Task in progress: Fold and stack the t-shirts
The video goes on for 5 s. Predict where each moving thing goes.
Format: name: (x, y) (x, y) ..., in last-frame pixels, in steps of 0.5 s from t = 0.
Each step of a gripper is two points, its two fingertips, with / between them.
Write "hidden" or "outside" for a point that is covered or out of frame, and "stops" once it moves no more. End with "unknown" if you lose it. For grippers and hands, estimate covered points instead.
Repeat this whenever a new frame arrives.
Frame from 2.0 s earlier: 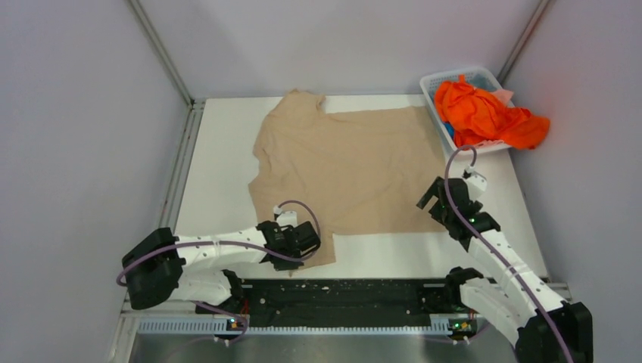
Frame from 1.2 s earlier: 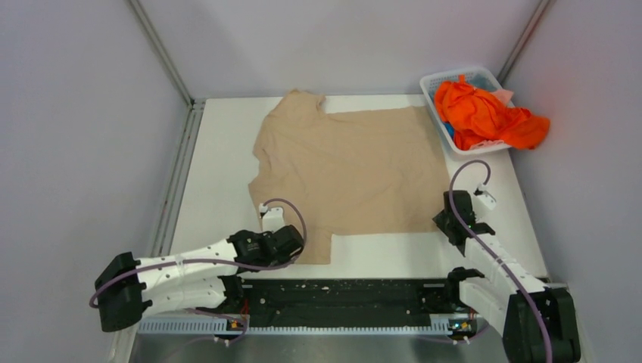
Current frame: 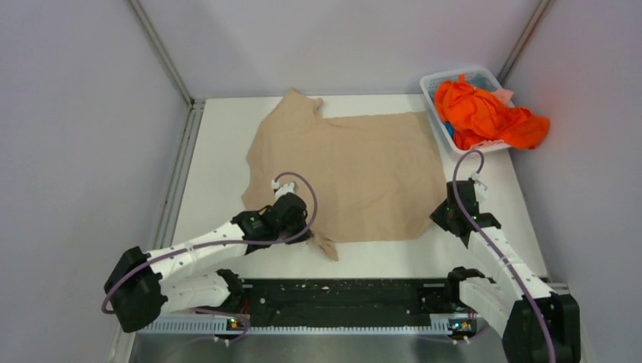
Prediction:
beige t-shirt: (340, 176) (339, 163) (339, 157) (339, 156) (339, 156) (338, 156) (337, 155) (337, 159) (338, 186) (334, 212) (334, 216)
robot's left gripper: (311, 234)/(311, 234) (296, 172)/(296, 172) (283, 152)/(283, 152) (278, 150)/(287, 146) (277, 159)/(300, 148) (278, 154)/(301, 145) (266, 130)/(289, 121) (299, 185)/(322, 179) (292, 222)/(316, 212) (283, 254)/(307, 241) (280, 231)/(307, 223)
robot's right gripper: (435, 216)/(435, 216) (432, 178)/(432, 178) (434, 171)/(435, 172) (431, 162)/(435, 164) (400, 153)/(427, 162) (371, 176)/(397, 178) (371, 176)/(397, 178) (371, 179)/(395, 182) (370, 215)/(395, 217) (380, 245)/(409, 249) (383, 212)/(413, 217)

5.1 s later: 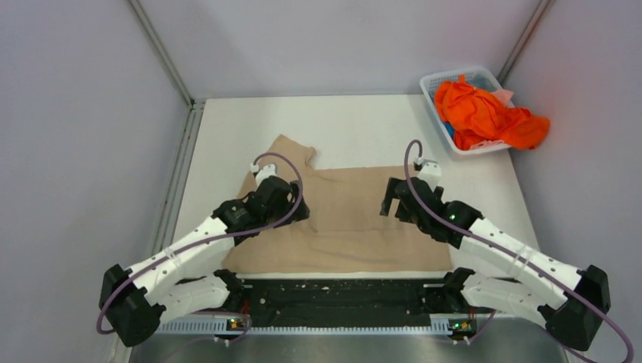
robot's left gripper: (279, 218)/(307, 210) (283, 188)/(310, 181) (274, 216)/(301, 211) (271, 185)/(295, 177) (273, 126)/(298, 118) (280, 125)/(300, 120) (283, 130)/(301, 126) (287, 134)/(287, 134) (262, 151)/(262, 151) (248, 160)/(248, 160) (266, 140)/(266, 140)
robot's right gripper: (384, 203)/(415, 208) (394, 177)/(423, 185) (391, 181)/(421, 189) (391, 184)/(420, 191) (399, 181)/(428, 189) (401, 185)/(430, 193) (400, 187)/(429, 195) (400, 188)/(429, 196) (400, 189)/(429, 196) (394, 143)/(418, 150) (410, 143)/(427, 149)

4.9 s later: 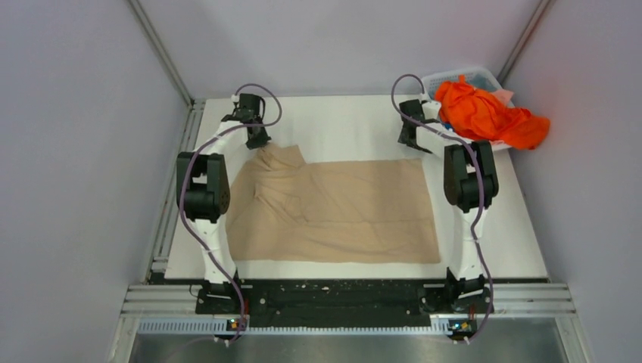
beige t-shirt: (327, 210) (327, 210) (327, 210) (328, 214) (329, 223) (328, 225) (328, 225) (328, 225) (328, 225) (329, 221) (338, 188)
robot's left gripper: (262, 145)/(262, 145) (270, 145)/(270, 145) (269, 152)/(269, 152) (265, 182)/(265, 182) (251, 215)/(251, 215) (247, 242)/(254, 235) (259, 215)/(280, 200) (297, 222)/(320, 217) (284, 223)/(310, 220) (280, 212)/(300, 197) (330, 132)/(344, 115)
robot's right gripper: (409, 142)/(427, 148) (415, 157)/(428, 161) (415, 162)/(415, 162) (418, 171)/(418, 171) (429, 179)/(430, 179) (427, 189)/(433, 191) (413, 186)/(443, 197) (404, 188)/(434, 195) (406, 187)/(435, 194) (380, 194)/(407, 198) (343, 225)/(367, 220)

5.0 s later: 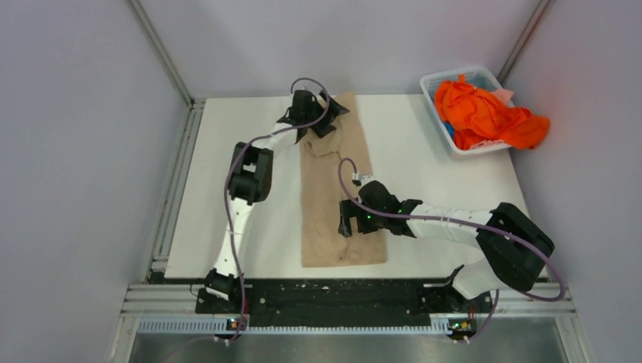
beige t-shirt: (339, 185) (342, 185) (342, 185) (342, 185) (342, 184) (344, 166) (344, 155) (344, 150) stops
robot's left gripper: (335, 129)/(348, 112) (347, 126)/(361, 110) (313, 138)/(337, 130) (293, 246)/(315, 241) (309, 253)/(309, 253) (321, 216)/(321, 216) (318, 174)/(318, 174) (315, 157)/(317, 156) (292, 164)/(314, 153) (292, 198)/(312, 189) (306, 194)/(312, 191)
robot's right gripper: (340, 230)/(365, 224) (339, 236)/(363, 228) (359, 224)/(386, 218) (372, 264)/(395, 259) (374, 262)/(378, 261) (370, 220)/(371, 220) (375, 179)/(376, 179) (378, 161)/(380, 161) (370, 158)/(396, 161) (374, 195)/(395, 199) (373, 199)/(379, 201)

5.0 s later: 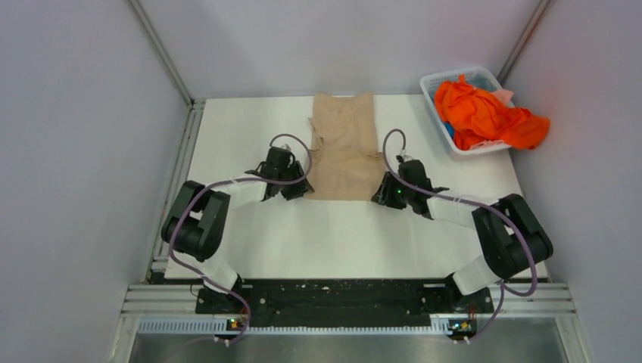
beige t-shirt: (344, 149) (344, 149) (339, 187) (337, 176) (337, 163) (336, 158) (336, 156) (336, 155) (335, 154) (314, 151) (264, 142)
robot's left gripper: (305, 194)/(313, 190) (310, 193)/(310, 193) (303, 241)/(303, 241) (300, 205)/(300, 205) (293, 159)/(293, 159) (294, 136)/(294, 136) (279, 140)/(301, 131) (285, 144)/(308, 135) (294, 160)/(311, 154) (300, 155)/(300, 155) (229, 142)/(229, 142)
robot's right gripper: (373, 199)/(380, 201) (374, 200)/(375, 200) (380, 241)/(380, 241) (382, 204)/(383, 204) (381, 158)/(382, 158) (376, 136)/(376, 136) (368, 133)/(383, 136) (369, 133)/(391, 137) (373, 166)/(395, 169) (378, 164)/(402, 167) (384, 165)/(410, 167)

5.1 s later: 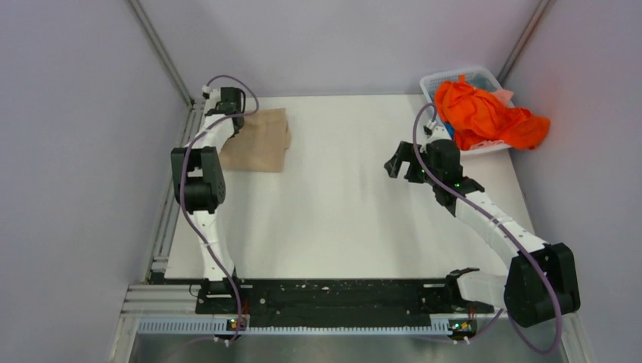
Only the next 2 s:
beige t-shirt: (254, 140) (229, 139) stops
robot's left gripper: (218, 139)/(218, 139) (194, 140)/(194, 140) (185, 138)/(208, 128) (264, 169)/(290, 161) (263, 193)/(287, 189)
robot's right gripper: (385, 165)/(411, 168) (386, 171)/(412, 175) (388, 171)/(414, 175) (403, 181)/(430, 186) (410, 191)/(437, 199)

